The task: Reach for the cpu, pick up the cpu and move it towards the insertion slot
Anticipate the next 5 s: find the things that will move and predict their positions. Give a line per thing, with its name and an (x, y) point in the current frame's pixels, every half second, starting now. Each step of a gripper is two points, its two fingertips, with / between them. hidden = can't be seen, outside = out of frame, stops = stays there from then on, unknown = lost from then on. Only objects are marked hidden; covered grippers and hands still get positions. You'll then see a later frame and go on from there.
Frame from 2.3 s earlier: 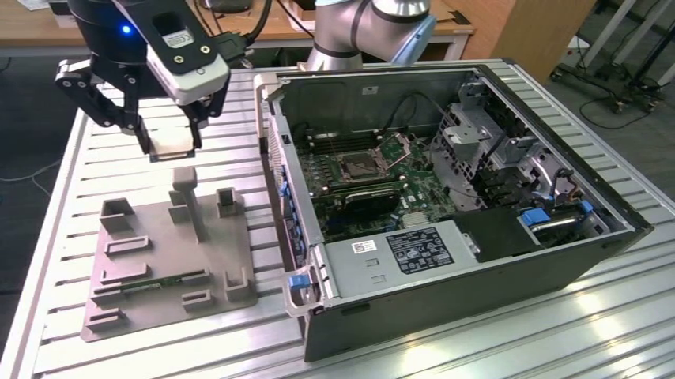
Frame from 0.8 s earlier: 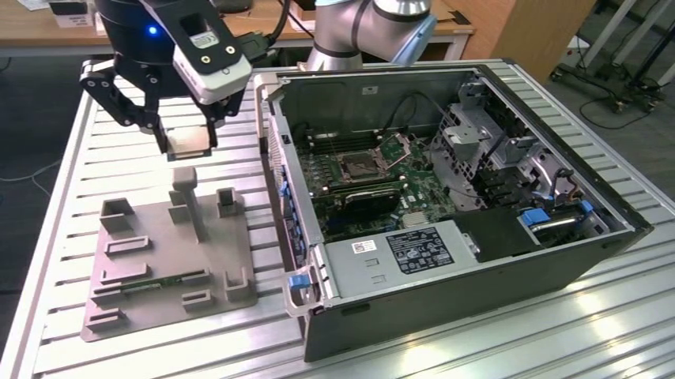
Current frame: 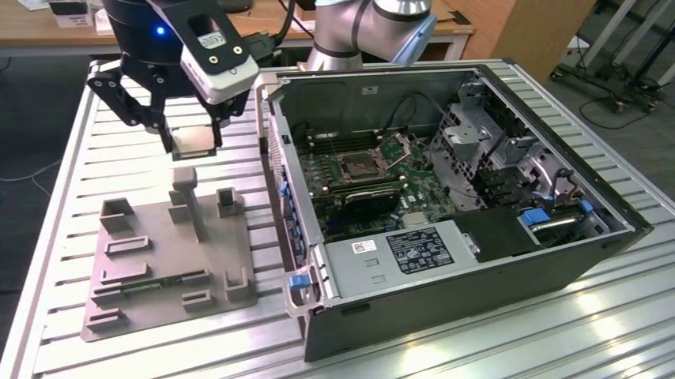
square silver CPU chip: (193, 142) (196, 142) (200, 142) (204, 142) (206, 141) (209, 141) (212, 141) (215, 141) (218, 141) (222, 141) (226, 140)
gripper: (218, 139)/(176, 144) (221, 139)/(179, 144) (224, 139)/(182, 144) (227, 139)/(186, 144) (231, 139)/(189, 143) (233, 139)/(192, 143) (236, 139)/(195, 143) (238, 139)/(198, 143) (241, 139)/(200, 143) (243, 138)/(203, 143) (247, 138)/(207, 143)

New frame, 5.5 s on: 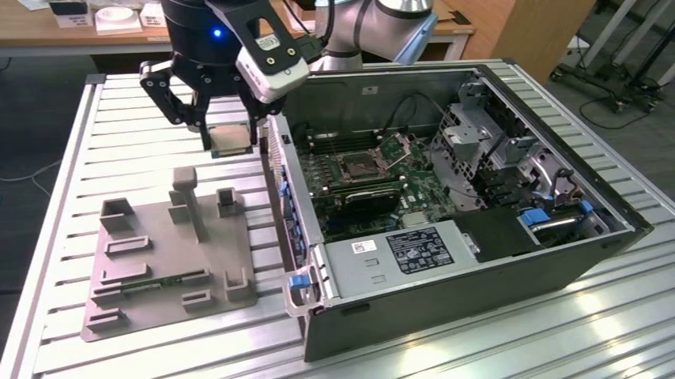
square silver CPU chip: (230, 140) (236, 140) (240, 139) (244, 139) (247, 139) (250, 139) (254, 139) (257, 138) (260, 138) (264, 138) (268, 137)
gripper: (253, 138)/(213, 142) (259, 138)/(219, 142) (263, 138)/(224, 142) (266, 138)/(227, 142) (269, 137)/(230, 142) (272, 137)/(233, 142) (274, 137)/(236, 141) (277, 137)/(239, 141) (281, 137)/(243, 141) (285, 136)/(248, 140) (289, 136)/(252, 140)

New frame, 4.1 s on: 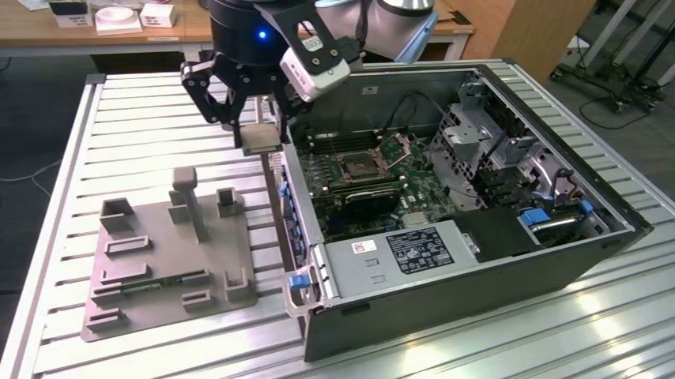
square silver CPU chip: (260, 138) (265, 138) (269, 137) (273, 137) (277, 137) (281, 136) (285, 136) (289, 135) (293, 135) (296, 135) (299, 135)
gripper: (281, 137)/(244, 141) (286, 136)/(249, 140) (290, 136)/(253, 140) (293, 136)/(256, 140) (297, 136)/(260, 140) (301, 135)/(264, 139) (305, 135)/(269, 139) (309, 134)/(273, 138) (311, 134)/(275, 138) (314, 134)/(278, 138) (318, 134)/(283, 138)

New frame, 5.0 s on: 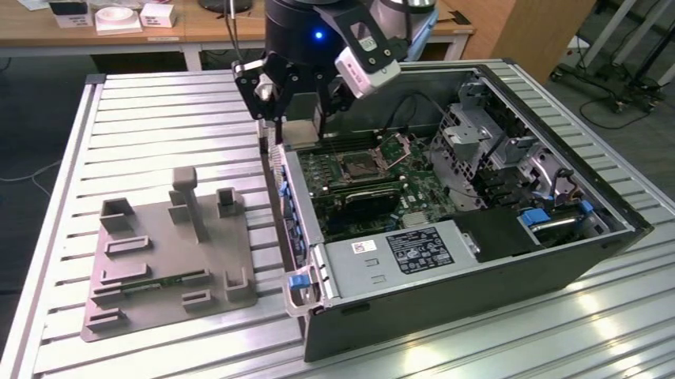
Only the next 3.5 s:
square silver CPU chip: (299, 135) (304, 134) (308, 134) (312, 134) (316, 134) stops
gripper: (318, 134)/(283, 138) (321, 134)/(286, 137) (325, 133)/(290, 137) (329, 133)/(294, 137) (332, 133)/(298, 136) (334, 133)/(300, 136) stops

